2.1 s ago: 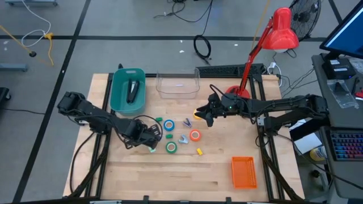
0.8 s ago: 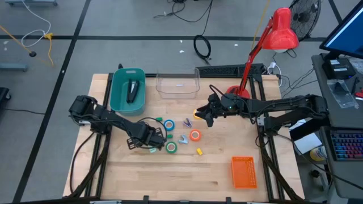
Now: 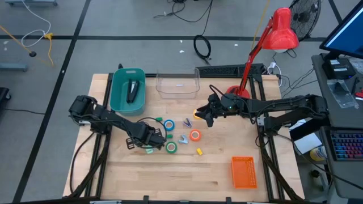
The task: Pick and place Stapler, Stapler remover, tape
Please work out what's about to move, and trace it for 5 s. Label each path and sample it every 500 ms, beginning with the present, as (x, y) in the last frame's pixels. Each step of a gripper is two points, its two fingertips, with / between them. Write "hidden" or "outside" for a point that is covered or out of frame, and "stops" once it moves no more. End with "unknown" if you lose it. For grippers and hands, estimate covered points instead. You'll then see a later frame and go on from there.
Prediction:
mint green stapler: (148, 144) (147, 144) (143, 143) (143, 117) (132, 89) (126, 80) (125, 82) (124, 84) (123, 86) (126, 88) (128, 87)
robot's left gripper: (143, 141)/(147, 140) (142, 141)/(146, 140) (142, 139)/(147, 138) (142, 110)/(146, 109) (126, 82)/(130, 81) (118, 72)/(122, 72) (119, 79)/(124, 79) (121, 82)/(125, 82) (121, 88)/(125, 88) (125, 85)/(129, 85) (128, 85)/(132, 85)

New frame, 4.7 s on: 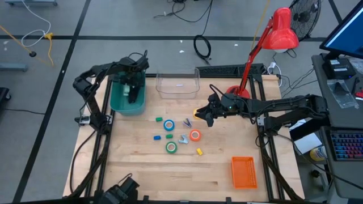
robot's left gripper: (127, 85)/(131, 85) (127, 85)/(132, 85) (120, 86)/(131, 88) (126, 84)/(139, 84) (146, 94)/(158, 98) (159, 110)/(168, 119) (163, 108)/(170, 118) (161, 110)/(165, 121) (157, 109)/(160, 121) stops

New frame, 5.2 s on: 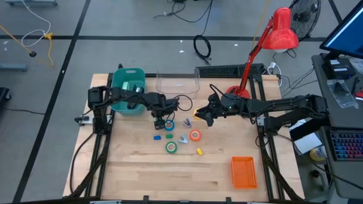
robot's left gripper: (158, 112)/(160, 122) (158, 117)/(159, 121) (155, 116)/(156, 118) (148, 95)/(149, 96) (132, 78)/(135, 79) (131, 78)/(134, 78) (134, 77)/(136, 77) (135, 78)/(137, 78) (133, 80)/(136, 80) (131, 83)/(133, 84) (130, 85)/(133, 86)

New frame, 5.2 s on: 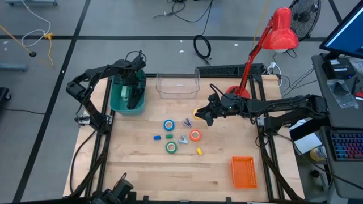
robot's left gripper: (129, 85)/(133, 86) (134, 79)/(141, 79) (150, 98)/(155, 102) (154, 127)/(156, 135) (157, 131)/(158, 138) (157, 130)/(158, 137) (157, 132)/(157, 139) (156, 134)/(156, 141) (157, 135)/(158, 142) (159, 138)/(159, 140) (159, 136)/(160, 138)

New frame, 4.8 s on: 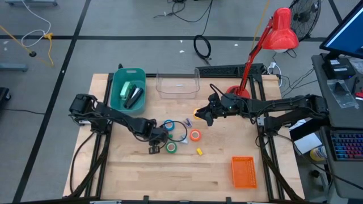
robot's left gripper: (158, 138)/(158, 140) (155, 119)/(156, 122) (133, 99)/(136, 100) (129, 84)/(131, 85) (131, 79)/(134, 80) (136, 78)/(139, 79) (138, 82)/(140, 83) (138, 83)/(140, 84) (140, 81)/(142, 82) (138, 79)/(143, 81) (136, 74)/(143, 76)

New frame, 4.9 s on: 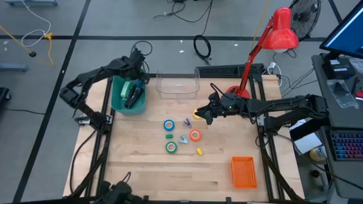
robot's left gripper: (136, 75)/(142, 78) (148, 82)/(154, 85) (159, 110)/(164, 116) (165, 130)/(168, 137) (166, 132)/(169, 139) (166, 130)/(170, 137) (166, 130)/(170, 137) (166, 130)/(170, 137) (165, 129)/(169, 137) (166, 127)/(170, 134) (167, 127)/(169, 135)
robot's right gripper: (195, 112)/(197, 110) (195, 113)/(197, 110) (195, 113)/(197, 110) (195, 114)/(197, 110) (207, 115)/(208, 110) (220, 117)/(220, 112) (222, 118)/(222, 113) (221, 122)/(221, 118) (224, 119)/(223, 114) stops

